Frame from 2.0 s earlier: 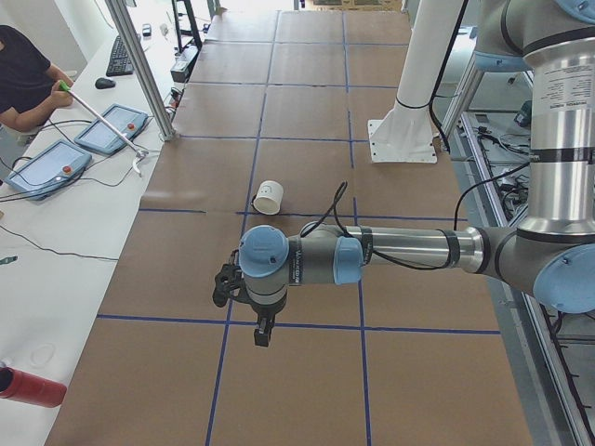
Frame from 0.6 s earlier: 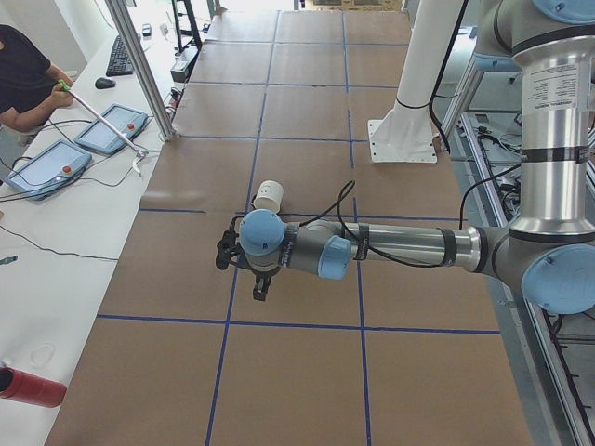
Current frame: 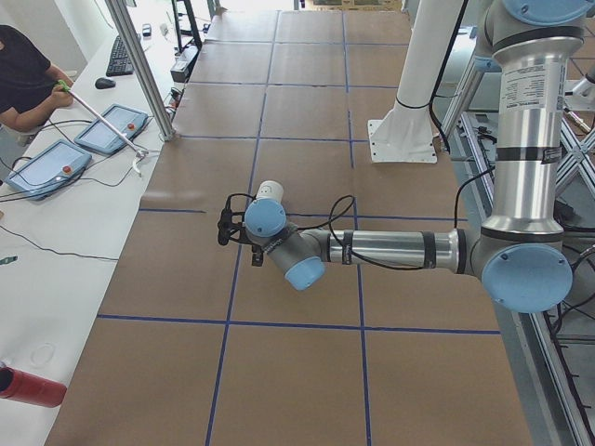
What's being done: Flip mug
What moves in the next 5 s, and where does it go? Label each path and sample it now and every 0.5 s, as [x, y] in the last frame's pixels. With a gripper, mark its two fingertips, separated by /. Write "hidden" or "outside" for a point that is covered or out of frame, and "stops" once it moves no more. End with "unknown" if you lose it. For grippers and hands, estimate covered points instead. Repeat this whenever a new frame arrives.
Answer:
white mug with black handle: [268, 198] [268, 198] [268, 198] [268, 198] [268, 198] [268, 198] [268, 198] [268, 196] [268, 192] [267, 182] [266, 173]
robot's left gripper: [256, 256]/[260, 226] [248, 236]/[246, 209] [249, 216]/[241, 191] [253, 210]/[250, 185] [259, 209]/[259, 185] [261, 212]/[262, 189] [266, 207]/[267, 184] [268, 199]/[269, 177] [269, 191]/[269, 181] [271, 184]/[272, 182] [270, 167]/[270, 166]

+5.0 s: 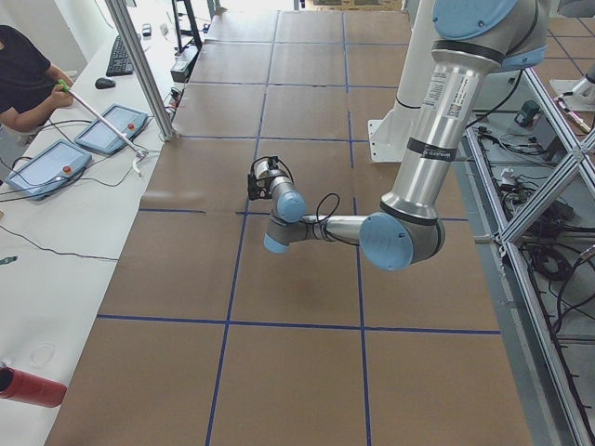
white mug with black handle: [266, 173] [259, 152] [260, 136] [275, 133] [276, 130] [276, 128] [278, 129] stops
robot's left gripper: [269, 166]/[269, 165] [255, 142]/[255, 141] [254, 127]/[253, 126] [270, 126]/[270, 126] [275, 126]/[275, 125] [277, 124]/[277, 124] [279, 126]/[279, 125] [280, 126]/[280, 125] [282, 126]/[282, 126] stops

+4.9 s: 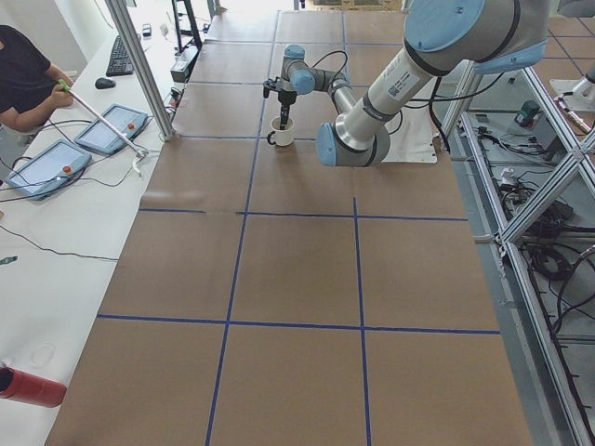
robot's left gripper: [282, 130]/[282, 125] [277, 122]/[279, 110] [256, 118]/[261, 105] [228, 160]/[238, 145] [216, 254]/[230, 230] [258, 347]/[266, 310] [260, 343]/[266, 307] [258, 327]/[266, 294] [255, 321]/[263, 288] [254, 327]/[261, 292] [253, 327]/[260, 292]

